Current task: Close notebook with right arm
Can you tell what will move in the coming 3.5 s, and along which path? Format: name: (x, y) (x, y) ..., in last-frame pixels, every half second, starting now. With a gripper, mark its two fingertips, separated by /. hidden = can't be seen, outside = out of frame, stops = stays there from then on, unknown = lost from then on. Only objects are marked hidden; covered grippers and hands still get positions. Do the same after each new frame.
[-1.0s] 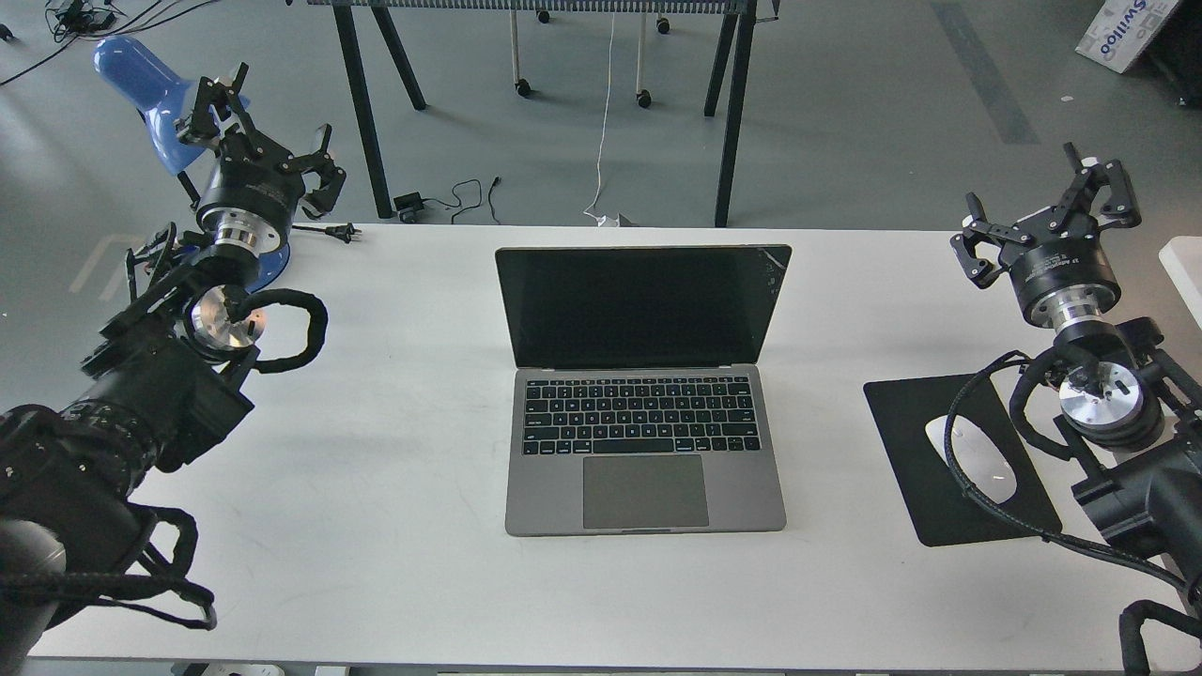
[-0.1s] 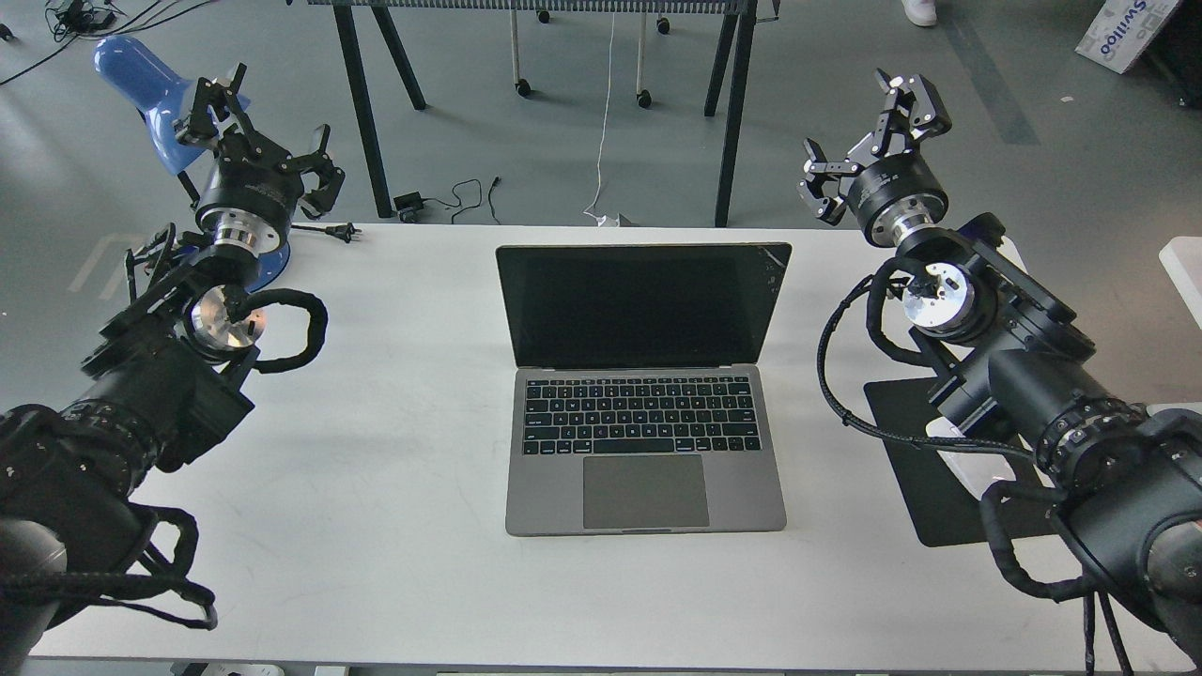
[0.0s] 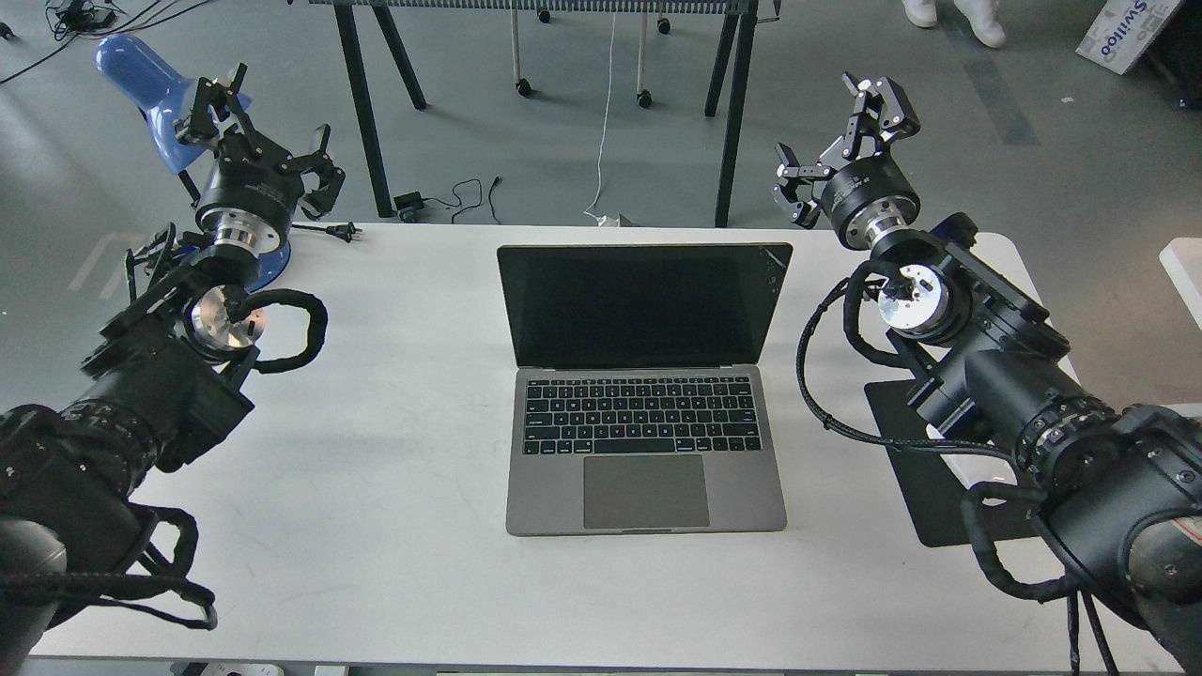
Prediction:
grey laptop: (642, 387) (642, 392) (642, 413) (642, 445) stops
robot's right gripper: (842, 76)/(780, 140) (773, 114)/(724, 182) (746, 151)/(699, 223) (735, 208)/(696, 281) (727, 298)/(696, 368) (696, 364)/(677, 431) (720, 303)/(690, 371) (935, 93)/(851, 152)

